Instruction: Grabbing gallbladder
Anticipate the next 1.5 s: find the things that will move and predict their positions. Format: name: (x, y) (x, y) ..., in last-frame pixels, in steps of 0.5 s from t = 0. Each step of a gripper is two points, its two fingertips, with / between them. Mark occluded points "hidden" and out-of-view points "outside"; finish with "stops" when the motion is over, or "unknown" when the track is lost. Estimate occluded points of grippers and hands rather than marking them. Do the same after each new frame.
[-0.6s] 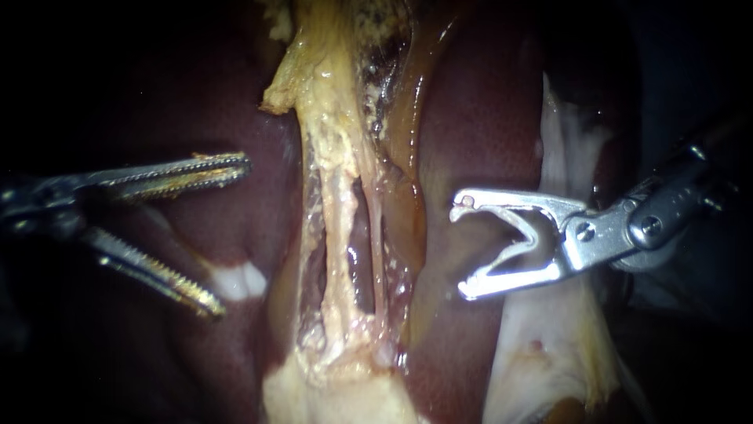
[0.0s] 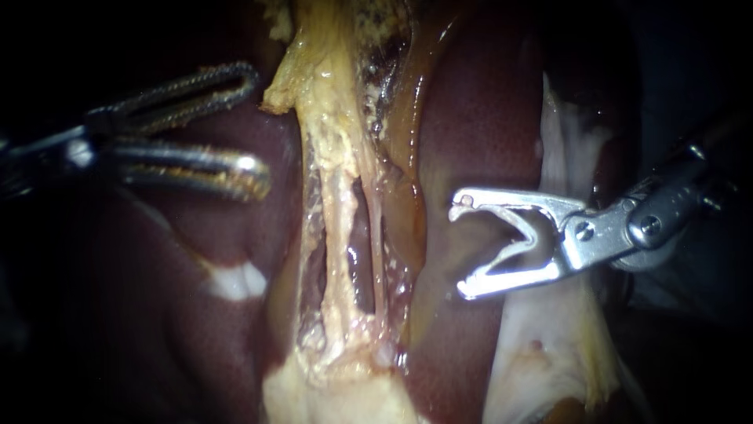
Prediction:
left gripper: (256, 75)/(267, 181) (276, 39)/(307, 111) (298, 49)/(327, 99) (318, 65)/(325, 77)

